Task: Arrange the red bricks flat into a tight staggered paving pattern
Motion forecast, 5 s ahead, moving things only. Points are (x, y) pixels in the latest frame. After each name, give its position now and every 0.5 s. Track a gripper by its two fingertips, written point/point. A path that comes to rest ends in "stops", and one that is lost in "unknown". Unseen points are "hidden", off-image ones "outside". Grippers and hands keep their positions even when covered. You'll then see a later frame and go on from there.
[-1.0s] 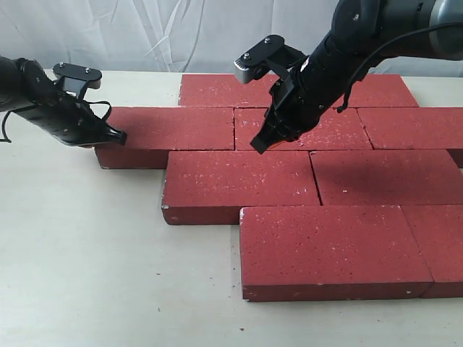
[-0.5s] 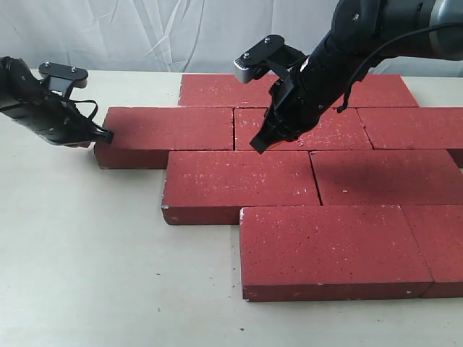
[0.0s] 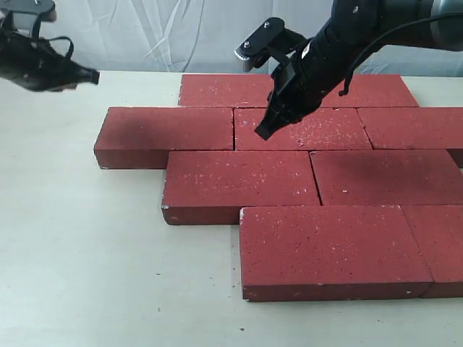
robot's left gripper: (78, 82)/(78, 82) (7, 56)/(7, 56) outside outside outside outside outside outside outside outside outside
robot's right gripper: (269, 122)/(269, 122) (396, 79)/(396, 79) outside outside outside outside stops

